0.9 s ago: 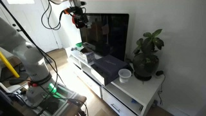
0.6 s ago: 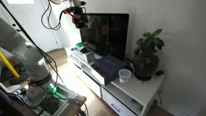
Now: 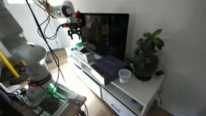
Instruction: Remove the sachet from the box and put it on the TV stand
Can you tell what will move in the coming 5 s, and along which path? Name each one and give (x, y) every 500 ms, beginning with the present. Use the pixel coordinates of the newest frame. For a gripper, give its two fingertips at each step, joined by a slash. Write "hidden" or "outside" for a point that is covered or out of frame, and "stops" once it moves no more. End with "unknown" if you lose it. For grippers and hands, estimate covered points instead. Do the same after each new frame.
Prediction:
small sachet: (84, 52) (84, 52) (84, 52) (84, 52) (84, 52) (84, 52) (84, 52) (83, 51) (81, 50) (80, 48) (82, 52)
gripper: (80, 39)/(73, 39) (78, 45)/(71, 46) (78, 51)/(71, 51) (82, 51)/(76, 52) (83, 50)/(77, 52) (83, 51)/(79, 52) (82, 51)/(81, 52) (82, 49)/(81, 49) (79, 46)/(78, 46) (79, 44)/(78, 44) (82, 50)/(81, 50)

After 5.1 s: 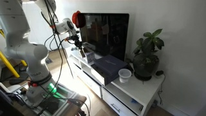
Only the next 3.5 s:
small sachet: (82, 53) (84, 55) (89, 60) (90, 60) stops
gripper: (82, 50)/(81, 50) (84, 51)/(83, 52) (90, 57)/(89, 56) (91, 57)/(90, 56) (92, 58)/(91, 57) (93, 58)/(92, 57) (93, 58)/(91, 55) (93, 53)/(90, 49)

